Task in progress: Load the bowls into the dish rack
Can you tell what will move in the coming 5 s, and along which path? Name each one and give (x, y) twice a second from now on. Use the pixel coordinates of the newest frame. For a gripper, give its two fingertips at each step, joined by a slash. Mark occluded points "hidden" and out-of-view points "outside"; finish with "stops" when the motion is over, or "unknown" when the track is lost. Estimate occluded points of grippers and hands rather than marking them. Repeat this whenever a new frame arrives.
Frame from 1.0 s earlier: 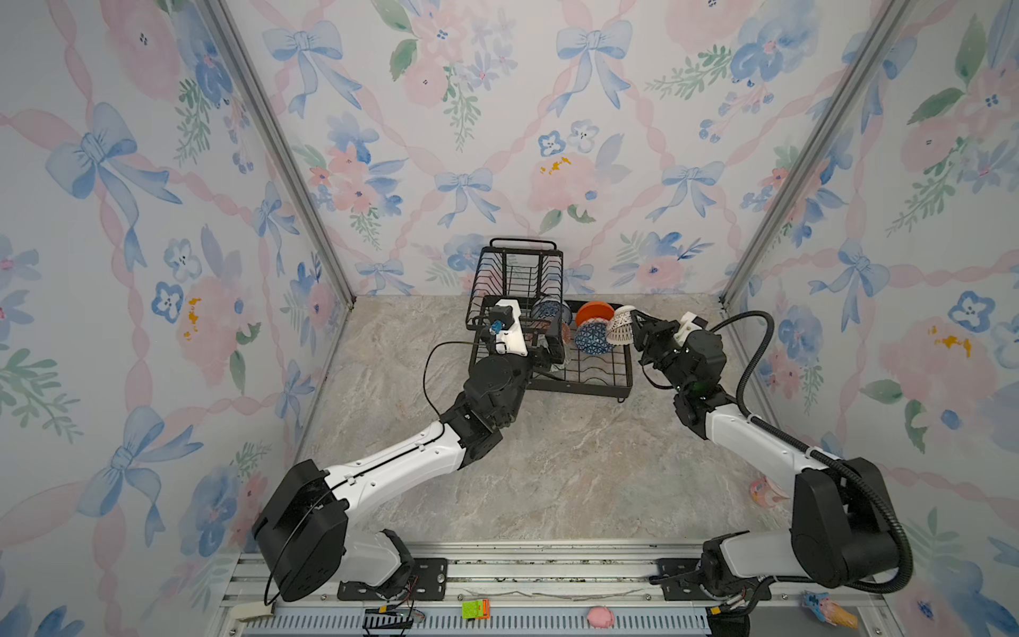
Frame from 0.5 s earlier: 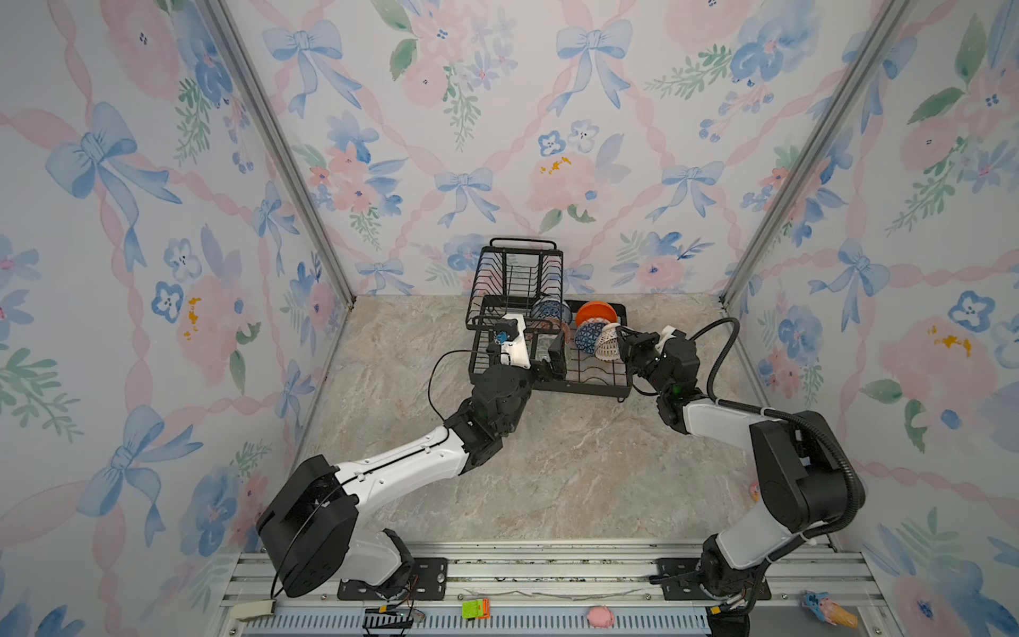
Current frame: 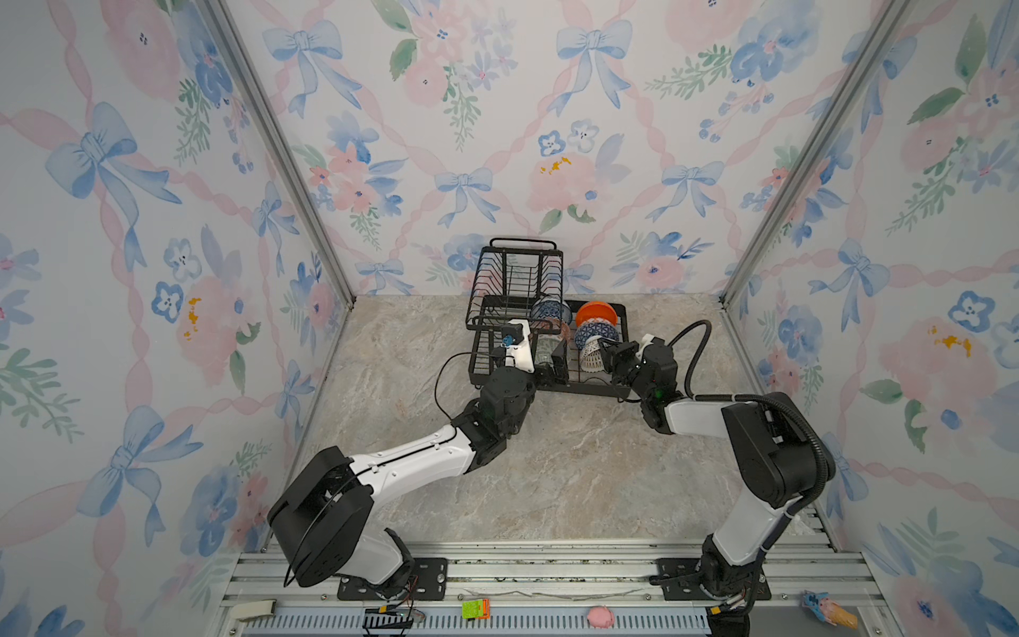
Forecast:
robot's left gripper: (522, 337)/(565, 341) (521, 338)/(564, 341) (520, 339)/(563, 343) (518, 341)/(561, 344) (514, 344)/(557, 347) (511, 347)/(553, 350) (506, 353)/(549, 356) (491, 353)/(535, 355) (403, 355)/(444, 341) (371, 389)/(412, 371) (378, 398)/(419, 391)
robot's right gripper: (598, 340)/(598, 342) (592, 337)/(592, 339) (591, 338)/(591, 340) (591, 341)/(591, 343) (585, 347)/(586, 353) (586, 344)/(587, 351) (588, 342)/(588, 349) (605, 334)/(607, 345) (653, 332)/(670, 359) (692, 350)/(716, 379) (709, 371)/(744, 397)

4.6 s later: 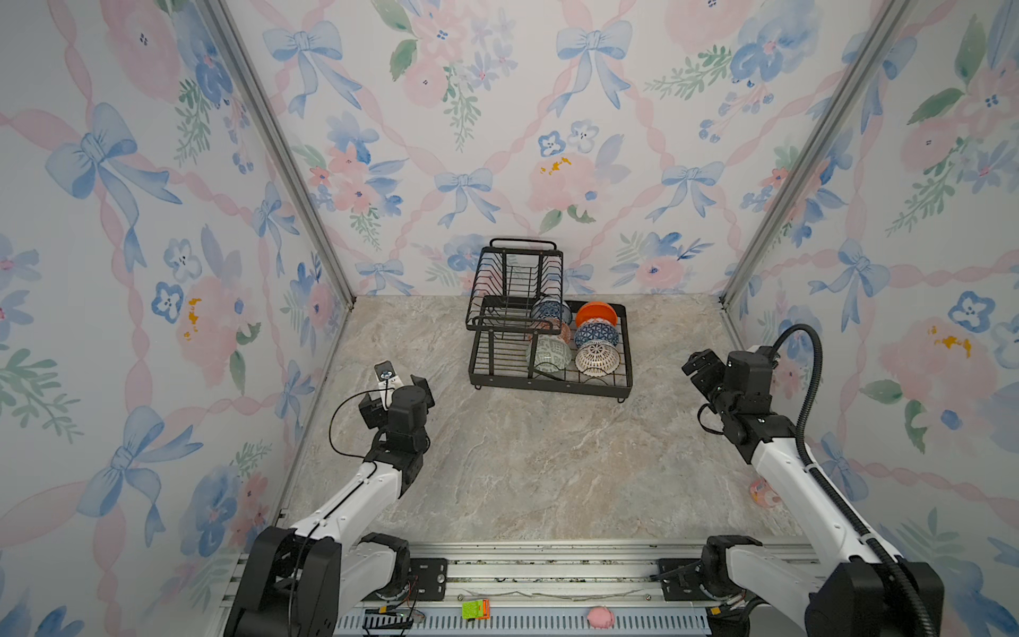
robot's right gripper: (694, 355)/(720, 385) (712, 376)/(749, 402) (689, 383)/(730, 397) (666, 377)/(707, 384) (672, 377)/(713, 384) (665, 382)/(705, 388) stops

